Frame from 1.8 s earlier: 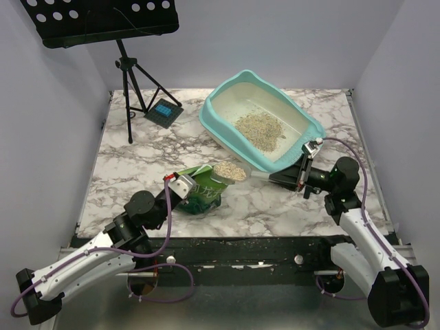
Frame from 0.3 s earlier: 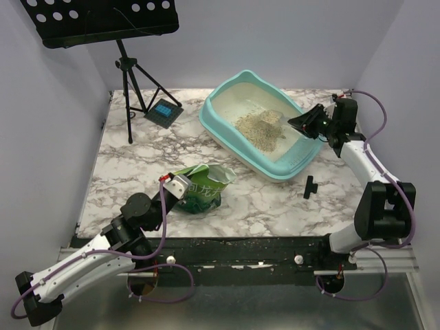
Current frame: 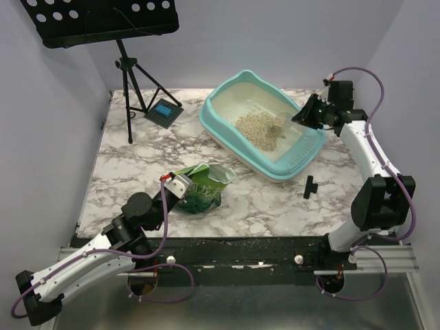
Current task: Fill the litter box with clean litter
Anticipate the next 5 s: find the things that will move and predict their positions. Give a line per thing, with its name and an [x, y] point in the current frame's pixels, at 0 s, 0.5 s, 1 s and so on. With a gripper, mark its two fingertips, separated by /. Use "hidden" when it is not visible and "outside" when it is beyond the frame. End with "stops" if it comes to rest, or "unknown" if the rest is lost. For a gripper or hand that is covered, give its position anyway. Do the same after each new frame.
clear plastic scoop: [282, 124] [286, 122] hidden hidden hidden hidden hidden [333, 146] [333, 146] [331, 146] [329, 146]
black bag clip: [310, 187] [310, 187] [310, 187] [308, 189] [306, 192] stops
robot's left gripper: [196, 170]/[196, 170] [195, 170]/[195, 170] [195, 171]/[195, 171] [194, 171]/[194, 171] [193, 172]/[193, 172] [193, 172]/[193, 172] [194, 171]/[194, 171] [185, 170]/[185, 170] stops
robot's right gripper: [294, 119]/[298, 121] [292, 121]/[298, 121] [343, 127]/[349, 130] [336, 144]/[341, 147] [331, 145]/[338, 149] [328, 145]/[337, 151] [280, 132]/[290, 130] [248, 170]/[251, 159] [230, 189]/[229, 174] [219, 181]/[217, 167] [215, 175]/[215, 175]

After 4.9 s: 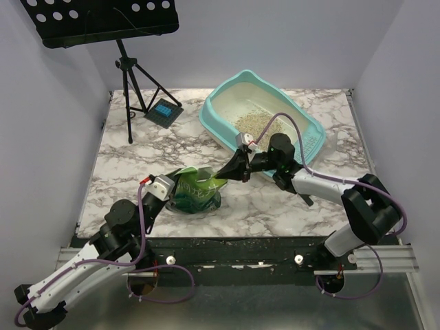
green litter bag: [197, 190] [219, 188] [237, 187] [238, 186] [237, 186] [234, 185] [229, 187] [224, 188] stops
robot's left gripper: [182, 169]/[182, 169] [204, 164]/[204, 164] [204, 160]/[215, 174] [211, 160]/[223, 177] [226, 167]/[230, 181] [225, 175]/[225, 175] [216, 177]/[216, 177] stops
robot's right gripper: [215, 176]/[215, 176] [246, 154]/[246, 154] [262, 168]/[262, 168] [266, 171]/[266, 171] [266, 172]/[266, 172] [265, 175]/[268, 170] [255, 183]/[258, 171] [251, 178]/[251, 163] [248, 179]/[247, 169] stops

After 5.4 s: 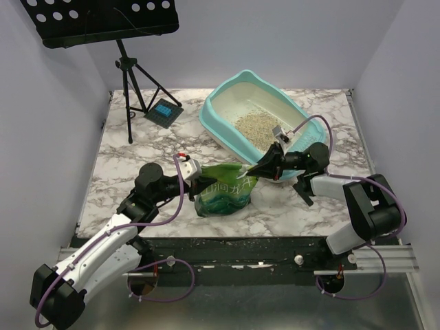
green litter bag: [224, 189] [228, 196] [230, 210] [231, 221] [231, 231] [233, 233] [232, 231] [230, 231] [229, 231] [228, 231] [226, 212]
robot's left gripper: [217, 178]/[217, 178] [213, 186]/[213, 186] [215, 198]/[215, 198] [214, 221]/[214, 221] [210, 237]/[210, 237] [210, 240]/[210, 240] [210, 236]/[210, 236] [209, 236]/[209, 236] [208, 236]/[208, 236] [209, 236]/[209, 236] [199, 205]/[201, 205]
robot's right gripper: [247, 172]/[247, 172] [255, 179]/[255, 179] [257, 193]/[257, 193] [264, 216]/[264, 216] [265, 227]/[265, 227] [260, 193]/[263, 192] [234, 221]/[234, 211] [244, 240]/[241, 225] [240, 240]/[238, 225] [242, 241]/[241, 230] [241, 229]/[241, 229]

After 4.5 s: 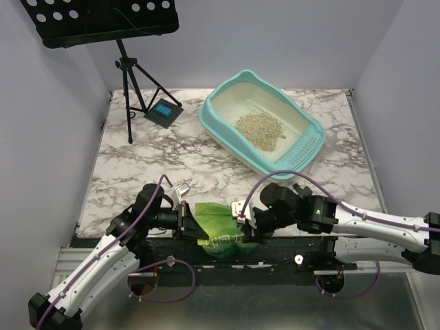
green litter bag: [228, 231] [226, 212] [223, 192] [223, 188] [224, 189] [224, 189] [224, 189] [222, 193] [220, 196] [218, 197] [225, 197]
robot's left gripper: [209, 236]/[209, 236] [199, 204]/[200, 204] [197, 174]/[200, 175] [212, 174]/[215, 178] [215, 169]/[218, 173] [204, 164]/[211, 169] [198, 155]/[207, 158] [209, 168]/[211, 169] [202, 176]/[202, 176] stops
robot's right gripper: [242, 241]/[241, 230] [241, 228]/[241, 228] [234, 193]/[234, 193] [232, 194]/[232, 194] [236, 195]/[237, 188] [247, 176]/[260, 163] [249, 181]/[262, 171] [241, 185]/[252, 172] [232, 195]/[238, 179] [228, 201]/[232, 185] [235, 197]/[235, 197]

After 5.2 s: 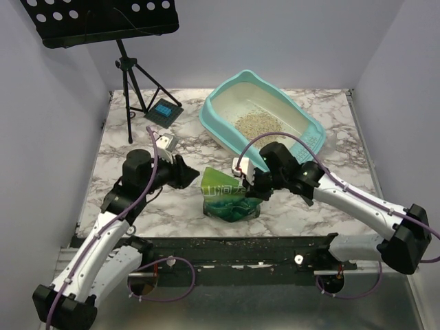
green litter bag: [230, 197] [235, 200] [239, 203] [232, 198] [225, 194] [221, 192] [219, 195] [218, 197] stops
robot's left gripper: [193, 168]/[200, 172] [219, 183]/[224, 195] [227, 189]/[230, 202] [232, 199]/[232, 199] [216, 187]/[216, 187] [211, 186]/[211, 186] [210, 190]/[210, 190] [209, 195]/[209, 195] stops
robot's right gripper: [247, 194]/[247, 194] [252, 199]/[252, 199] [254, 202]/[254, 202] [255, 203]/[255, 197] [280, 161]/[297, 148] [300, 169]/[317, 166] [301, 179]/[316, 175] [300, 187]/[313, 183] [301, 190]/[312, 186] [305, 191]/[307, 190] [306, 187]/[306, 187]

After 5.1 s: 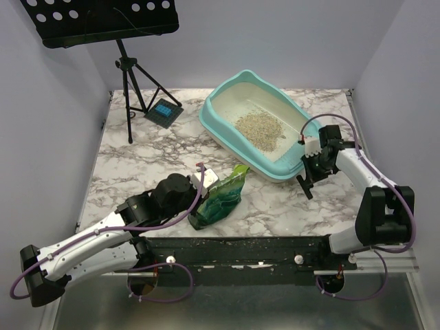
black bag clip: [305, 186] [318, 175] hidden [290, 150] [257, 168] [239, 170] [229, 175] [227, 177] [226, 178] [224, 177] [225, 181]
robot's left gripper: [209, 195]/[209, 195] [211, 184]/[216, 191] [208, 176]/[220, 188] [216, 164]/[231, 181] [221, 154]/[233, 170] [221, 159]/[228, 173] [222, 162]/[227, 175] [221, 164]/[224, 172] [221, 167]/[221, 167] [220, 168]/[220, 168] [221, 172]/[221, 172]
robot's right gripper: [307, 183]/[307, 183] [319, 172]/[319, 172] [326, 156]/[326, 156] [294, 151]/[294, 151] [265, 167]/[265, 167] [246, 169]/[246, 169] [235, 174]/[235, 174] [233, 174]/[233, 174] [232, 177]/[232, 177] [235, 185]/[236, 171] [236, 188]/[237, 173]

